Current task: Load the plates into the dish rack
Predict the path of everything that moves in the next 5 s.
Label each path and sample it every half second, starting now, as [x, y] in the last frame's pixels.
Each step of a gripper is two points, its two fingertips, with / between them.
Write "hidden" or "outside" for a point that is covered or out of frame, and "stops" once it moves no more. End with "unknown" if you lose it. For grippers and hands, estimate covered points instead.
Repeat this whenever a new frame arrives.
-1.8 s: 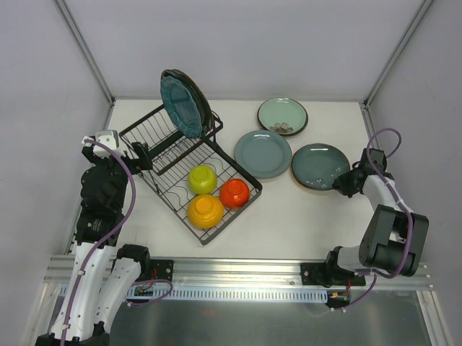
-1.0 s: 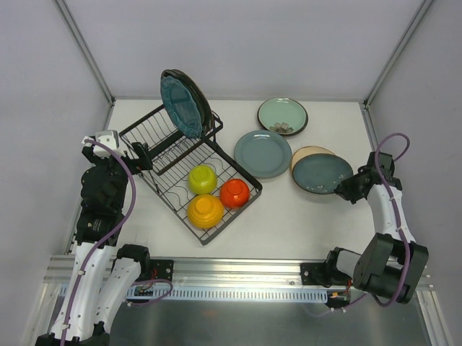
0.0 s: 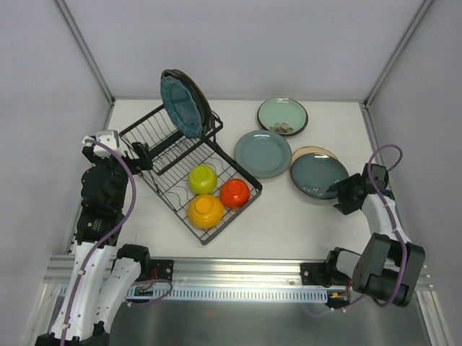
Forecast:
dark teal plate with white blossoms: [320, 176] [320, 176] [320, 174] [325, 175] [314, 162] [291, 161] [264, 167] [242, 165] [227, 165] [223, 165] [222, 169]
robot's left gripper: [114, 145]/[145, 142] [114, 145]/[145, 142] [119, 144]/[150, 143] [128, 135]/[158, 140] [148, 137]/[168, 137] [168, 143]/[181, 134] [202, 151]/[220, 139] [212, 152]/[229, 135] [216, 155]/[225, 138] [219, 157]/[221, 152] [219, 162]/[222, 157]
robot's right gripper: [329, 191]/[335, 204] [328, 185]/[333, 197] [332, 185]/[333, 188] [338, 183]/[339, 185] [334, 162]/[336, 163] [309, 160]/[311, 160] [283, 162]/[284, 162] [259, 158]/[260, 157] [239, 162]/[240, 161] [238, 167]/[239, 166] [239, 174]/[240, 173]

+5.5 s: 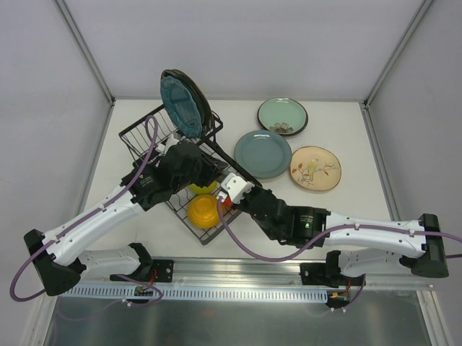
dark teal plate with white blossoms: [222, 173] [244, 173] [275, 172] [277, 172] [273, 170] [272, 169] [265, 177] [246, 167] [220, 136] [202, 127] [194, 120]
robot's left gripper: [222, 168]/[225, 163] [210, 157]/[228, 141] [228, 155]/[251, 167] [263, 184]/[271, 217] [269, 187]/[274, 211] [269, 190]/[271, 197] [263, 196]/[263, 198] [247, 189]/[248, 190] [228, 157]/[230, 158] [212, 146]/[213, 146] [174, 124]/[175, 123]
robot's right gripper: [241, 181]/[242, 180] [268, 173]/[270, 172] [300, 164]/[301, 163] [298, 167]/[299, 167] [295, 167]/[297, 167] [296, 167]/[297, 168] [290, 157]/[303, 167] [295, 150]/[315, 163] [311, 151]/[335, 163] [313, 154]/[337, 167] [310, 157]/[334, 169]

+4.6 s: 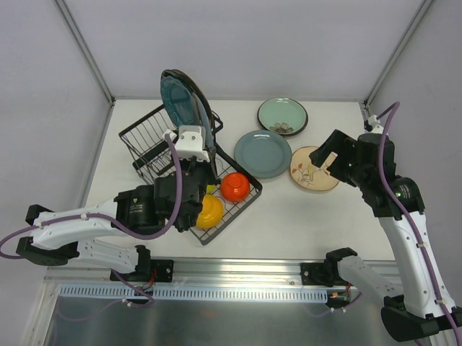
dark teal plate with white blossoms: [201, 126] [193, 120] [184, 113] [177, 108] [176, 110] [174, 111] stops
robot's left gripper: [211, 145]/[213, 145] [169, 120]/[171, 120] [180, 105]/[181, 104] [184, 102]/[185, 102] [186, 104]/[187, 103] [186, 111]/[187, 111] [176, 109]/[187, 102] [163, 111]/[186, 98] [156, 128]/[188, 127] [163, 153]/[192, 167] [172, 183]/[195, 200]
robot's right gripper: [313, 154]/[337, 167] [310, 157]/[334, 170] [309, 159]/[332, 172] [310, 161]/[334, 173] [311, 162]/[335, 174] [311, 163]/[335, 175] [311, 163]/[335, 175] [310, 166]/[333, 178] [317, 170]/[335, 188] [326, 180]/[338, 199] [324, 176]/[334, 193]

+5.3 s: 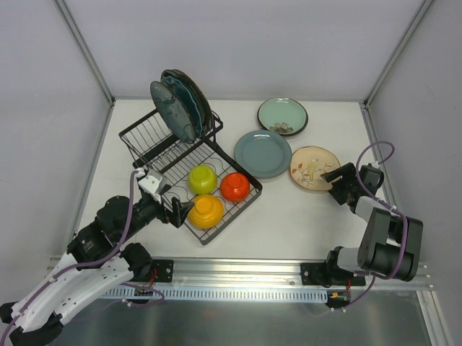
beige plate with bird design: [315, 169] [316, 168] [317, 167] [308, 166] [296, 164] [285, 166] [276, 174] [269, 180] [267, 183] [264, 187] [256, 191]
robot's left gripper: [171, 186]/[194, 202] [177, 191]/[198, 207] [185, 192]/[205, 210] [192, 188]/[211, 207] [217, 191]/[233, 217] [237, 192]/[249, 223] [250, 193]/[259, 225] [261, 197]/[265, 225] [262, 198]/[264, 213] [262, 205]/[262, 207] [254, 211]/[255, 212]
robot's right gripper: [322, 175]/[330, 189] [323, 179]/[324, 181] [329, 179]/[329, 179] [338, 175]/[338, 176] [326, 171]/[326, 171] [306, 175]/[306, 175] [299, 183]/[299, 183] [296, 186]/[296, 186] [294, 188]/[294, 188] [292, 188]/[293, 189] [286, 174]/[298, 184]

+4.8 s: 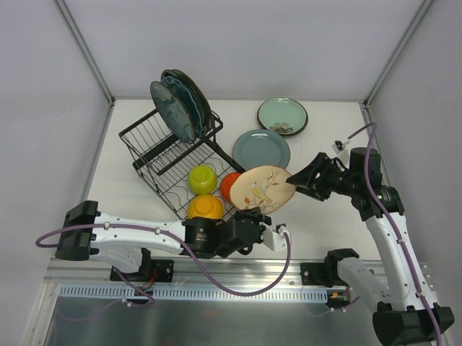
beige plate with bird design: [263, 190] [250, 186] [235, 168] [230, 157] [225, 146] [221, 135] [187, 78] [149, 31] [133, 68] [152, 109] [158, 111]
robot's left gripper: [260, 209]/[261, 210] [249, 208]/[249, 209] [238, 190]/[240, 191] [230, 172]/[232, 173] [238, 169]/[240, 169] [233, 156]/[235, 156] [217, 97]/[219, 98] [167, 53]/[169, 53] [139, 82]/[141, 82] [163, 111]/[164, 110] [166, 109]/[167, 108]
robot's right gripper: [288, 180]/[295, 188] [287, 170]/[302, 181] [294, 169]/[311, 180] [297, 170]/[314, 182] [298, 172]/[314, 184] [298, 172]/[313, 185] stops

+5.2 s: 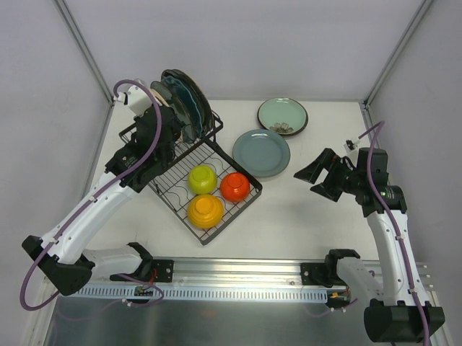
beige plate with bird design: [160, 112] [162, 112] [164, 113] [165, 115] [166, 116] stops
robot's left gripper: [169, 108]/[170, 107] [170, 101]/[171, 100] [174, 107]/[175, 106] [175, 108]/[176, 108] [176, 108]/[177, 108] [176, 116]/[178, 114] [167, 115]/[180, 105] [152, 128]/[178, 115] [134, 133]/[165, 127] [110, 140]/[140, 134] [105, 165]/[138, 162]
robot's right gripper: [296, 175]/[312, 188] [295, 174]/[311, 186] [294, 173]/[310, 185] [294, 173]/[310, 185] [294, 173]/[309, 185] [294, 172]/[309, 184] [295, 172]/[310, 184] [298, 169]/[314, 182] [292, 162]/[308, 175] [284, 156]/[299, 167] [278, 155]/[291, 164]

